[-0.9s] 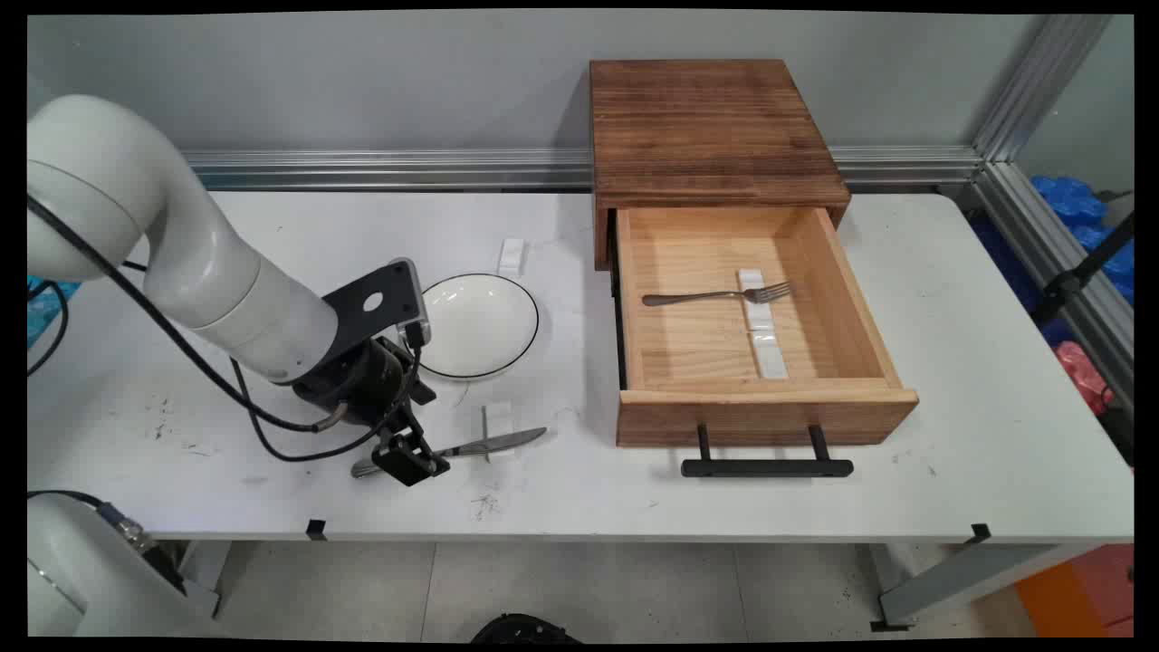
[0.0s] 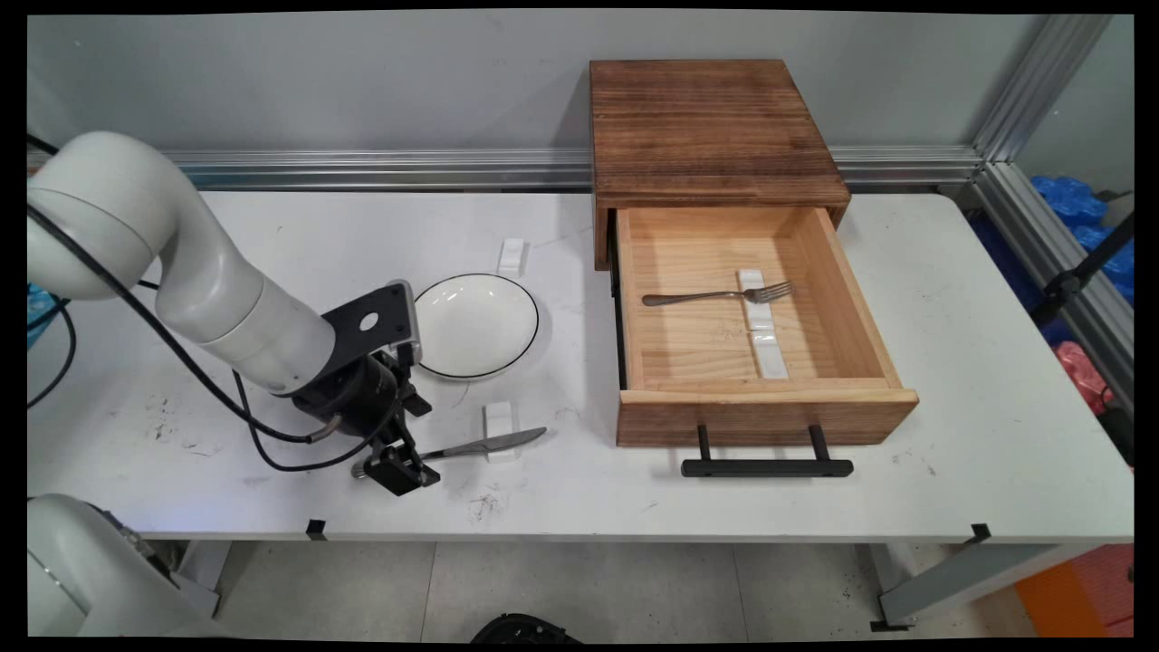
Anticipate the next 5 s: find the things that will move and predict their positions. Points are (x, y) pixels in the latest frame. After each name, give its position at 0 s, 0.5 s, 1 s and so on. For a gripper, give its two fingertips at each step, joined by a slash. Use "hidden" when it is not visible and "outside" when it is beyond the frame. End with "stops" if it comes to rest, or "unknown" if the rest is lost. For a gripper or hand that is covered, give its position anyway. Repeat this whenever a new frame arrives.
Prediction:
silver table knife: (449, 451) (449, 451) (449, 449) (449, 445) (449, 439) (450, 427) (453, 395) (463, 358) (490, 307) (550, 270) (624, 257)
black robot gripper: (426, 482)/(420, 406) (426, 479)/(421, 411) (435, 460)/(431, 431) (436, 455)/(432, 439) (437, 450)/(434, 435) (439, 437)/(435, 423) (441, 406)/(437, 392) (449, 369)/(446, 355) (474, 318)/(470, 303) (535, 283)/(532, 268) (609, 270)/(605, 255)

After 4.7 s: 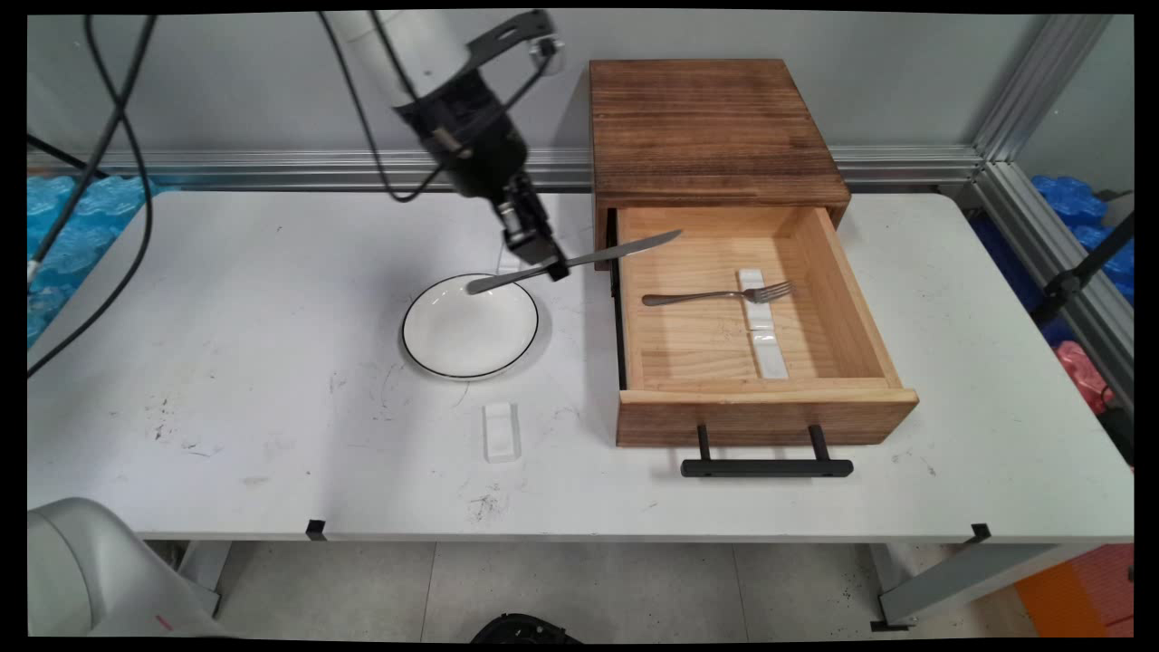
silver table knife: (574, 261) (649, 255) (711, 254) (747, 275) (761, 293) (759, 304) (752, 315) (742, 327) (740, 333) (746, 337) (748, 343)
black robot gripper: (560, 273)/(556, 259) (633, 268)/(630, 253) (696, 267)/(693, 253) (730, 286)/(727, 271) (744, 302)/(742, 288) (742, 313)/(740, 298) (736, 324)/(734, 309) (726, 336)/(724, 322) (725, 342)/(723, 327) (732, 346)/(731, 332) (735, 352)/(733, 337)

